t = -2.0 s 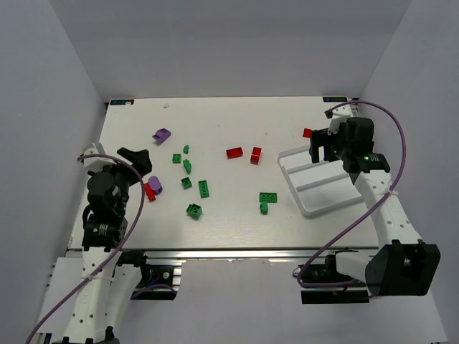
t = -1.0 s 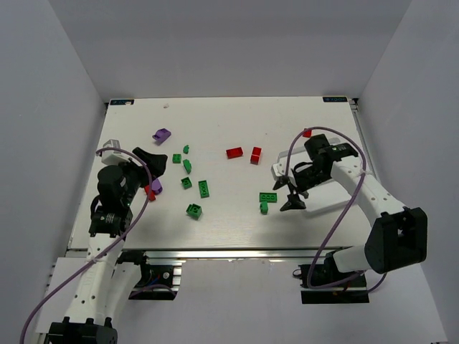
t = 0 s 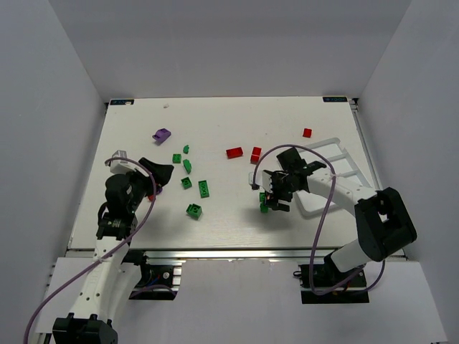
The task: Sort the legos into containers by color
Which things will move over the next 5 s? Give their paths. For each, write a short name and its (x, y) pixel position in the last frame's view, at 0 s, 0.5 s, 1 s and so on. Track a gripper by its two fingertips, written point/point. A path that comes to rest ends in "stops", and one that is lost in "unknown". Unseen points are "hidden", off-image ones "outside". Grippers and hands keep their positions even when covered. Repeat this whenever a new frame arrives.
long green brick: (268, 197) (268, 197) (269, 175) (278, 154) (301, 147) (302, 152) stops
robot's left gripper: (157, 176)/(172, 166) (157, 175)/(172, 165) (159, 175)/(173, 165) (169, 177)/(181, 167) (194, 173)/(208, 166) (216, 177)/(232, 173) (225, 177)/(243, 174) (240, 181)/(253, 180) (249, 193)/(268, 194) (249, 204)/(268, 207) (256, 203)/(272, 207)
robot's right gripper: (273, 209)/(273, 189) (272, 208)/(271, 193) (271, 202)/(271, 195) (271, 183)/(272, 175) (292, 150)/(295, 143) (306, 151)/(307, 143) (306, 154)/(307, 146) (303, 151)/(311, 133) (298, 151)/(303, 147) (301, 150)/(307, 145) (301, 152)/(307, 148)

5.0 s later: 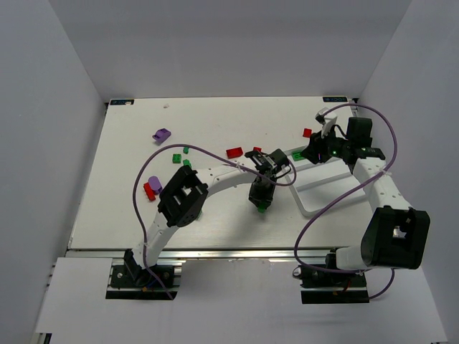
small green brick: (263, 207) (268, 193) (282, 169) (293, 150) (290, 162) stops
robot's left gripper: (259, 206)/(266, 208) (265, 187)/(271, 188) (289, 144)/(294, 144) (292, 148)/(297, 149) (287, 148)/(296, 148) (220, 140)/(236, 138) (193, 157)/(211, 152) (190, 156)/(208, 150) (191, 158)/(209, 152) (193, 157)/(211, 152) (196, 156)/(215, 151)
robot's right gripper: (301, 153)/(307, 149) (309, 146)/(309, 146) (312, 144)/(312, 144) (313, 144)/(313, 144) (311, 146)/(314, 145) (304, 128)/(316, 128) (301, 126)/(318, 127) (303, 130)/(316, 131) (303, 133)/(311, 133) (297, 129)/(304, 128) (293, 147)/(296, 141)

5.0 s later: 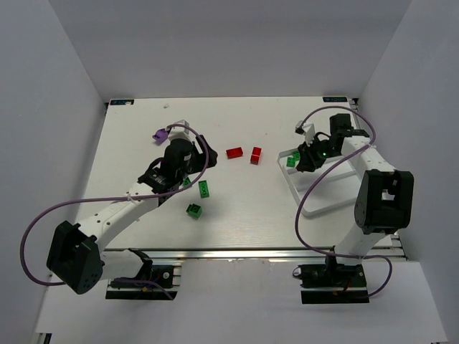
red oval printed brick: (256, 155) (256, 155) (256, 155) (256, 155) (256, 155) (256, 155) hidden hidden hidden (303, 161) (314, 164)
robot's left gripper: (197, 158)/(216, 153) (199, 158)/(217, 153) (219, 156)/(236, 153) (244, 146)/(256, 145) (253, 153)/(266, 155) (250, 152)/(265, 155) (250, 154)/(263, 159) (255, 155)/(263, 157) (280, 158)/(286, 161) (300, 163)/(306, 166) (307, 167)/(314, 170)
robot's right gripper: (298, 169)/(302, 164) (296, 174)/(302, 169) (300, 160)/(313, 149) (303, 153)/(309, 148) (303, 155)/(311, 148) (304, 156)/(311, 149) (304, 155)/(312, 149) (304, 155)/(312, 149) (316, 146)/(318, 145) (319, 145)/(321, 143) (320, 144)/(324, 142)

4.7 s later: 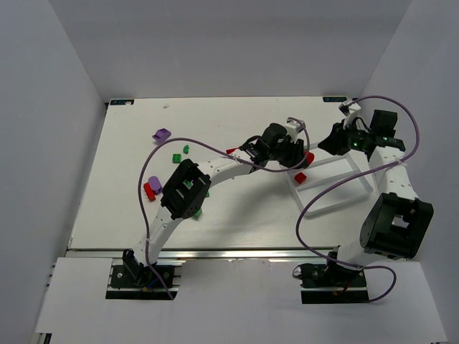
red oval printed brick: (308, 159) (319, 167) (323, 171) (323, 171) hidden hidden hidden hidden (323, 171) stops
rectangular red brick: (235, 153) (235, 153) hidden hidden (235, 153) (235, 153) (235, 154) (239, 152) (264, 151) (305, 164) (307, 170)
robot's left gripper: (302, 162)/(308, 165) (307, 168)/(313, 171) (304, 165)/(316, 170) (267, 157)/(268, 157) (204, 154)/(226, 151) (173, 165)/(194, 157) (165, 169)/(186, 160) (164, 170)/(185, 160) (165, 169)/(187, 159) (170, 171)/(191, 161) (172, 173)/(192, 163)
robot's right gripper: (319, 145)/(322, 143) (320, 144)/(324, 142) (318, 146)/(325, 142) (311, 150)/(319, 141) (273, 164)/(273, 143) (244, 157)/(240, 139) (235, 161)/(233, 145) (235, 158)/(235, 150) (239, 160)/(238, 154) (281, 159)/(281, 152) (308, 167)/(309, 159)

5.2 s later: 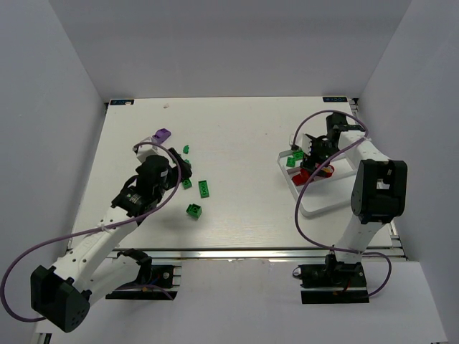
long red brick: hidden (149, 191) (149, 191) (149, 191) (151, 191) (153, 190) (153, 188) hidden hidden (217, 173) (219, 173)
rounded purple brick: hidden (155, 185) (155, 185) (155, 185) (155, 185) hidden (164, 180) (187, 176) (211, 172) (224, 171) (227, 171)
robot's left gripper: (167, 175)/(187, 165) (145, 177)/(164, 163) (142, 191)/(163, 180) (146, 198)/(162, 191) (148, 200)/(162, 195) (149, 197)/(160, 193) (151, 195)/(157, 192) (168, 187)/(174, 184) (208, 188)/(213, 186) (219, 186)/(224, 185) (222, 186)/(227, 186)
robot's right gripper: (310, 175)/(312, 156) (299, 143)/(302, 137) (286, 160)/(290, 149) (284, 158)/(289, 147) (284, 157)/(289, 147) (284, 157)/(289, 147) (284, 157)/(289, 147) (263, 165)/(267, 160) (226, 169)/(235, 170) (222, 170)/(231, 172) (225, 172)/(230, 173)

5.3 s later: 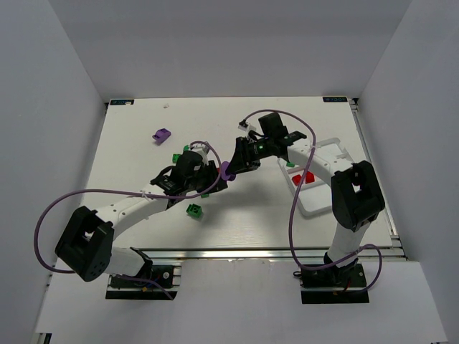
long red brick: (220, 173) (223, 171) (240, 166) (268, 164) (293, 164) (307, 163) (303, 173) stops
rounded purple brick: (228, 171) (250, 164) (293, 176) (316, 191) stops
robot's left gripper: (221, 186)/(227, 185) (219, 186)/(225, 185) (238, 173)/(244, 173) (272, 173)/(277, 174) (292, 173)/(297, 173) (303, 176)/(308, 176) (299, 178)/(310, 179) (292, 164)/(303, 166) (224, 155)/(244, 153) (176, 167)/(197, 160) (153, 157)/(174, 158)
robot's right gripper: (226, 172)/(230, 173) (245, 161)/(248, 161) (302, 191)/(304, 183) (320, 193)/(321, 185) (331, 187)/(341, 169) (336, 175)/(350, 160) (334, 174)/(349, 161) (330, 173)/(343, 159) (300, 164)/(307, 150) (251, 163)/(256, 150) (242, 169)/(246, 152)

